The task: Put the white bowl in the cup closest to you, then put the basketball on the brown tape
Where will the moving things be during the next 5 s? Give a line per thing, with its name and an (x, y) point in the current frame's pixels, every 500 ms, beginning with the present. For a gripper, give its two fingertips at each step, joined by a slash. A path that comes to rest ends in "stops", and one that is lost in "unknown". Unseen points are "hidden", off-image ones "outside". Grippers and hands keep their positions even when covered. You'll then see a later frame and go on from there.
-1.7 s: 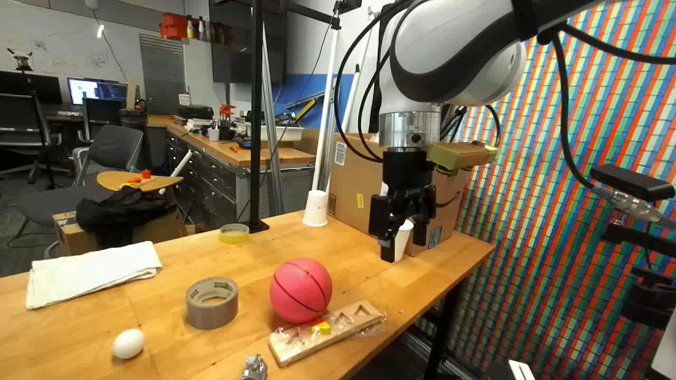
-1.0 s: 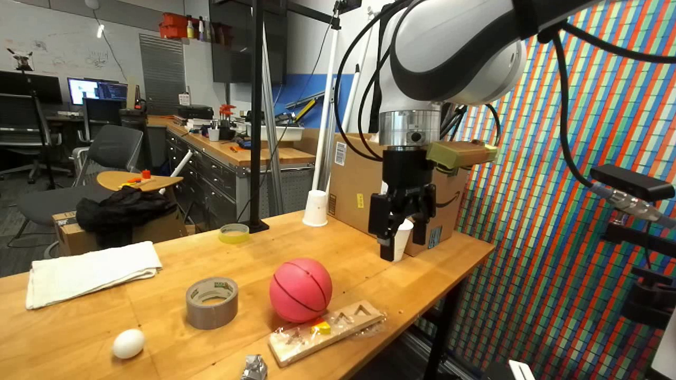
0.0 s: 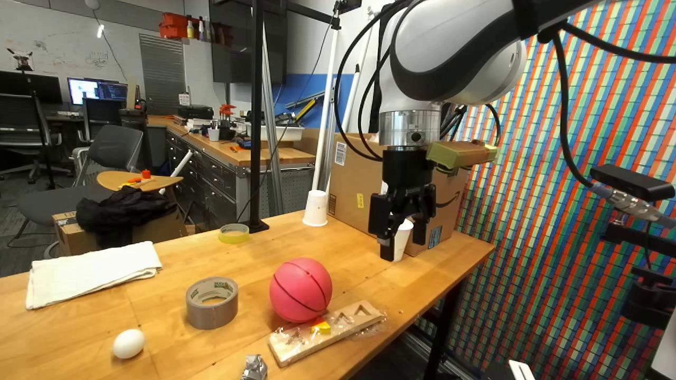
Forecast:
gripper: (418, 242)/(390, 258) (416, 245)/(387, 261) (376, 245)/(345, 263) (316, 253)/(282, 283) (248, 263)/(204, 306) (168, 254)/(107, 302) (92, 254)/(16, 305) (70, 260)/(2, 309) (110, 258)/(63, 297) (154, 277)/(116, 313) (167, 311)/(127, 351)

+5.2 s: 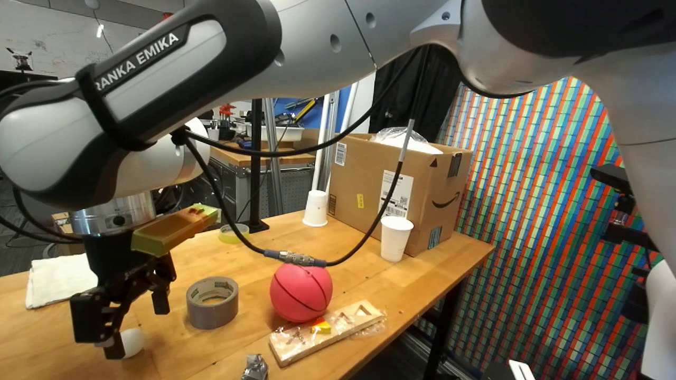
white egg-shaped ball: (129, 343) (129, 343) (129, 343) (129, 343) (129, 343) (135, 338) (142, 332) (148, 314) (154, 294) (160, 275) (214, 230)
gripper: (162, 314)/(121, 355) (145, 313)/(99, 355) (130, 319)/(80, 362) (133, 315)/(85, 354) (149, 308)/(106, 345) (161, 313)/(122, 349) (160, 327)/(135, 350) (156, 331)/(138, 348) (153, 318)/(135, 334) (171, 279)/(154, 292) (225, 235)/(211, 243)

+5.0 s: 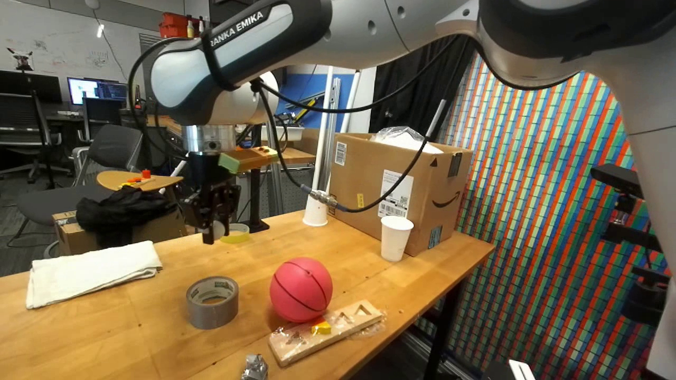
white egg-shaped ball: (214, 230) (275, 207) (301, 205) (324, 204) (344, 202) (341, 201) (341, 200) (343, 198) (348, 194) (354, 189) (360, 184)
gripper: (225, 235)/(211, 243) (283, 211)/(273, 216) (321, 199)/(311, 204) (342, 202)/(333, 207) (351, 208)/(342, 212) (348, 206)/(339, 210) (345, 205)/(336, 209) (349, 203)/(340, 208) (354, 199)/(346, 205) (357, 190)/(350, 197) (364, 181)/(361, 190)

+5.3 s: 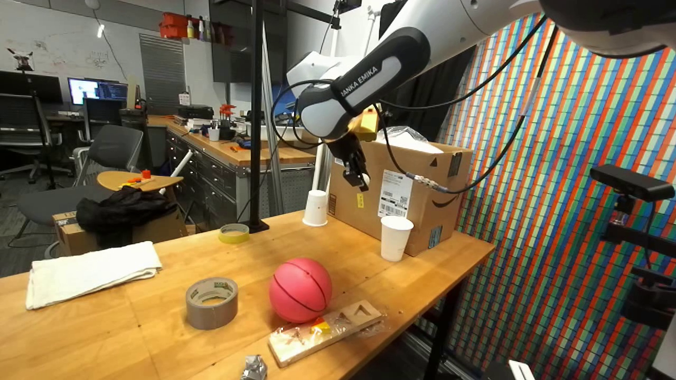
white egg-shaped ball: (363, 180) (376, 191) (387, 198) (390, 197) (392, 204) (391, 214) hidden hidden hidden hidden hidden
gripper: (367, 179)/(366, 189) (382, 191)/(382, 201) (389, 197)/(390, 206) (394, 195)/(394, 205) (397, 197)/(398, 206) (398, 193)/(399, 209) (393, 188)/(394, 208) (377, 182)/(379, 203) (357, 180)/(358, 201) (338, 189)/(338, 215) (326, 199)/(323, 227)

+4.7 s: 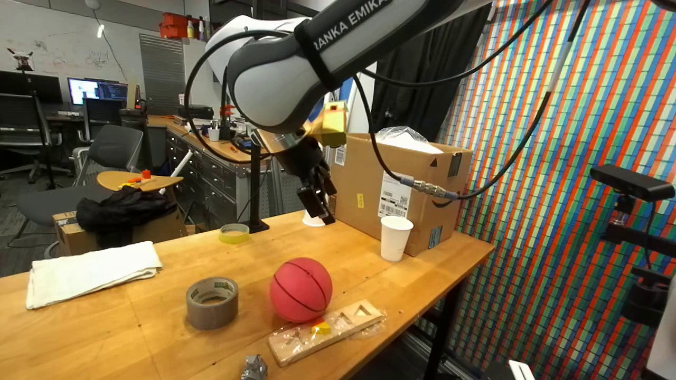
small pink basketball: (301, 290) (301, 290) (301, 290) (301, 290) (301, 290) (301, 290) (302, 295) (297, 296) (283, 277) (236, 253) (183, 250)
gripper: (332, 193)/(331, 220) (318, 209)/(313, 238) (276, 238)/(265, 272) (264, 243)/(255, 277) (288, 239)/(283, 266) (311, 254)/(308, 280) (313, 273)/(307, 296) (310, 288)/(306, 299) (293, 283)/(293, 284) (246, 259)/(246, 260) (193, 259)/(193, 260)

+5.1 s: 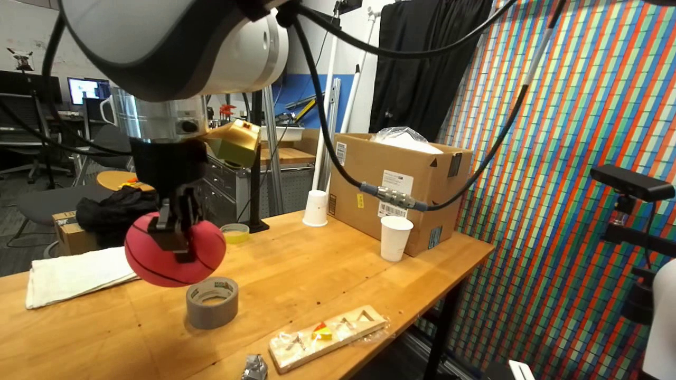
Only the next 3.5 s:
small pink basketball: (175, 249) (179, 250) (212, 265) (214, 266) (215, 267) (211, 271) stops
gripper: (189, 259)/(188, 260) (193, 258)/(192, 261) (227, 252)/(226, 274) (235, 244)/(232, 275) (233, 244)/(227, 275) (220, 248)/(213, 283) (221, 239)/(213, 273) (224, 203)/(213, 232)

